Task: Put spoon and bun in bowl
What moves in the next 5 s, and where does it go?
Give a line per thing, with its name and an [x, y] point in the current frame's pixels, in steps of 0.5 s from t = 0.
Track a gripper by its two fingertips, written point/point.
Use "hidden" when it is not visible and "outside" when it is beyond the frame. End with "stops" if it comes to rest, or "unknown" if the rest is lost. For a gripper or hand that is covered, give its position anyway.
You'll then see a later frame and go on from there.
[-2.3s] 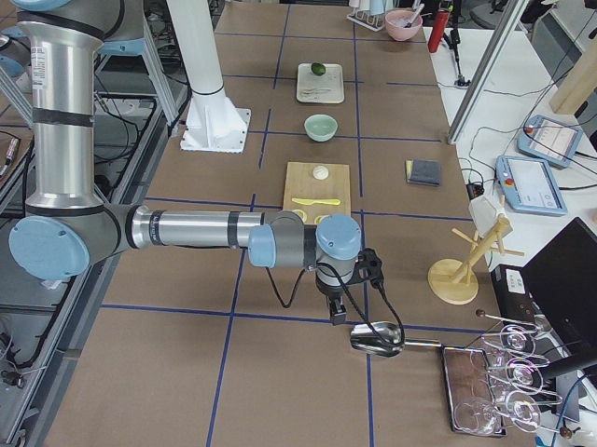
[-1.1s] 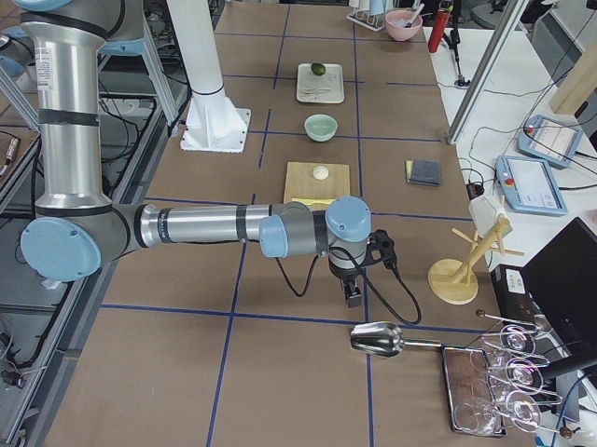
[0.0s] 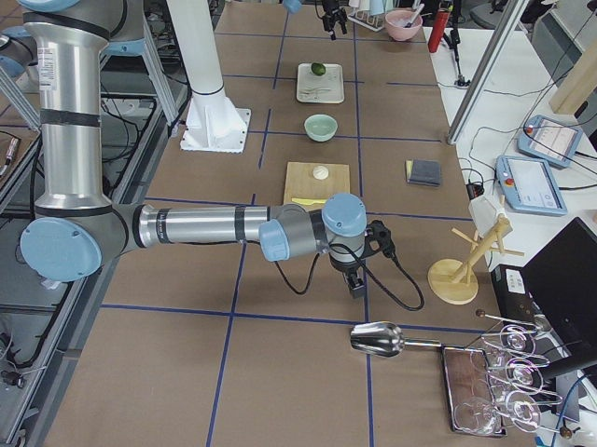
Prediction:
white spoon: [315, 91] [315, 91] [315, 91] [315, 91] [315, 91] [316, 90] [317, 91] [322, 105] [327, 118] [329, 123] [329, 123]
robot's left gripper: [345, 33]/[334, 39] [333, 56]/[328, 65] [324, 79]/[324, 87] [322, 85]/[322, 93] [320, 87]/[320, 94] [321, 89]/[321, 91] [323, 90]/[324, 92] [329, 105]/[331, 107] [326, 120]/[328, 122] [321, 106]/[327, 116] [339, 62]/[334, 73]

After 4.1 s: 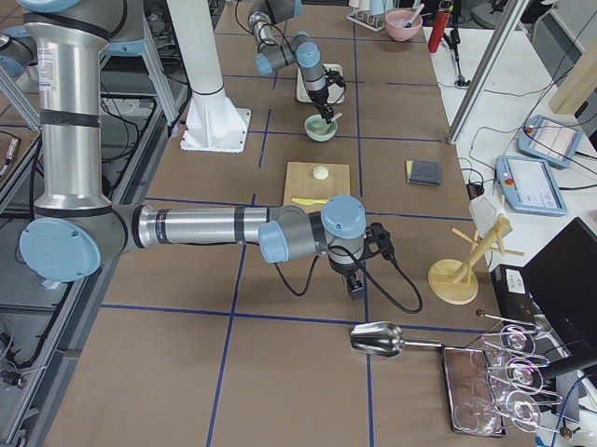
white bun: [321, 172] [321, 172] [321, 172] hidden hidden hidden [321, 172] [321, 172] [320, 171] [320, 163] [319, 135]
robot's left gripper: [325, 120]/[328, 123] [323, 96]/[326, 107] [347, 48]/[339, 59] outside/[353, 9] outside outside stops
robot's right gripper: [340, 263]/[353, 293] [341, 262]/[353, 292] [343, 257]/[357, 285] [347, 236]/[358, 265] [347, 196]/[355, 222] [342, 165]/[348, 186] [328, 151]/[332, 168] [322, 161]/[325, 175] [319, 167]/[321, 176] [322, 158]/[322, 160] [323, 124]/[323, 126]

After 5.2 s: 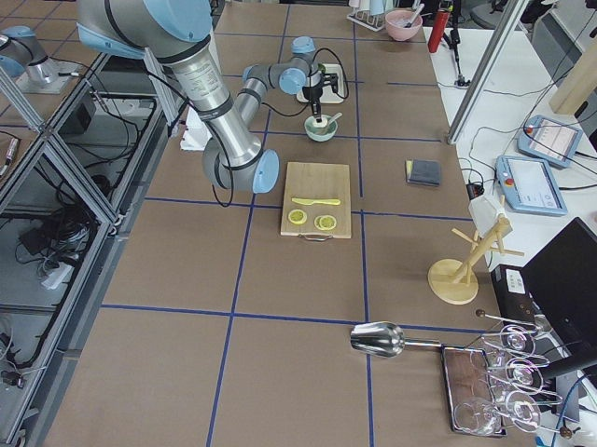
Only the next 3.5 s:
robot's right gripper: [320, 121]/[320, 123] [320, 113]/[320, 123] [334, 114]/[335, 129] [351, 131]/[357, 147] [365, 177]/[379, 196] [348, 246]/[357, 273] [318, 281]/[321, 312] [315, 283]/[318, 314]

